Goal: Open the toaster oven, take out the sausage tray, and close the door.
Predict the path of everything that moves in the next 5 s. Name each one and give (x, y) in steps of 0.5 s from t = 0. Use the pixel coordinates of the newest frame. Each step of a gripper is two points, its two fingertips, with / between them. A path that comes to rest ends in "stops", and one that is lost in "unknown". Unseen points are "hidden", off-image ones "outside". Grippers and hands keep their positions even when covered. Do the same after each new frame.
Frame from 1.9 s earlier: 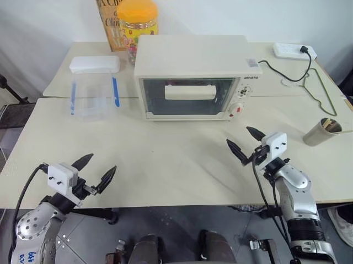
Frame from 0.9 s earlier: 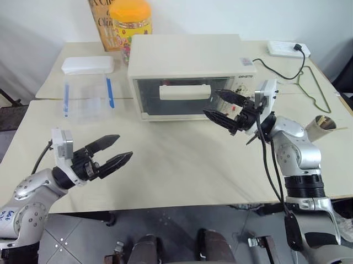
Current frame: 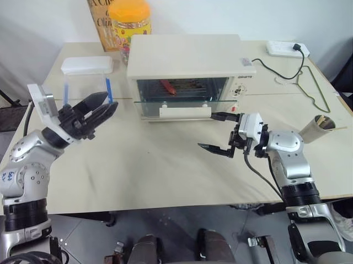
glass oven door with white handle: (184, 110) (184, 113) (184, 129) (183, 138) (180, 140) (176, 141) (175, 141) (176, 143) (173, 142) (177, 140) (181, 139)
metal baking tray: (178, 87) (178, 87) (179, 87) (180, 87) (176, 87) (172, 87) (171, 87) (171, 89) (169, 94) (175, 106) (181, 114)
red sausage: (167, 85) (168, 85) (169, 85) (170, 85) (166, 85) (162, 85) (161, 85) (161, 88) (158, 93) (163, 107) (170, 116)
left gripper: (108, 92)/(118, 102) (136, 97)/(140, 101) (154, 123)/(155, 125) (156, 142)/(156, 145) (140, 135)/(149, 148) (133, 126)/(147, 144) (133, 115)/(148, 133) (136, 107)/(151, 123) (137, 98)/(151, 115) (136, 94)/(148, 111) (139, 97)/(150, 113)
right gripper: (209, 116)/(197, 144) (210, 118)/(198, 146) (240, 140)/(228, 166) (234, 118)/(218, 143) (208, 91)/(200, 110) (183, 84)/(184, 96) (179, 92)/(179, 98) (179, 98)/(179, 101) (177, 105)/(177, 107) (183, 120)/(184, 123) (191, 129)/(192, 131)

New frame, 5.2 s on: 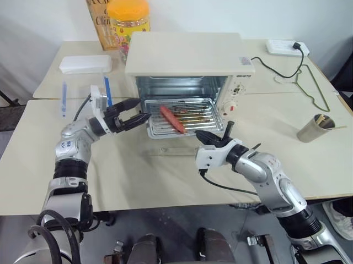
glass oven door with white handle: (181, 139) (181, 139) (181, 139) (181, 139) (180, 139) (181, 139) (183, 139) (184, 130) (186, 97) (189, 96) (191, 97)
metal baking tray: (183, 117) (181, 119) (180, 120) (179, 123) (174, 115) (139, 135) (103, 140) (75, 138) (85, 138) (125, 146) (157, 150)
red sausage: (173, 119) (170, 123) (168, 124) (168, 129) (160, 123) (130, 145) (98, 153) (75, 156) (83, 156) (116, 160) (149, 157)
left gripper: (141, 100)/(152, 114) (148, 115)/(154, 124) (157, 125)/(157, 129) (160, 133)/(158, 135) (151, 128)/(149, 131) (121, 149)/(121, 152) (94, 160)/(95, 162) (72, 162)/(74, 165) (79, 161)/(81, 163) (111, 164)/(113, 167) (141, 161)/(141, 164)
right gripper: (195, 131)/(196, 134) (193, 133)/(194, 136) (192, 134)/(193, 137) (191, 138)/(193, 142) (197, 127)/(193, 143) (243, 141)/(236, 153) (233, 148)/(231, 152) (224, 137)/(223, 139) (235, 99)/(232, 104) (246, 134)/(237, 156) (262, 151)/(250, 174)

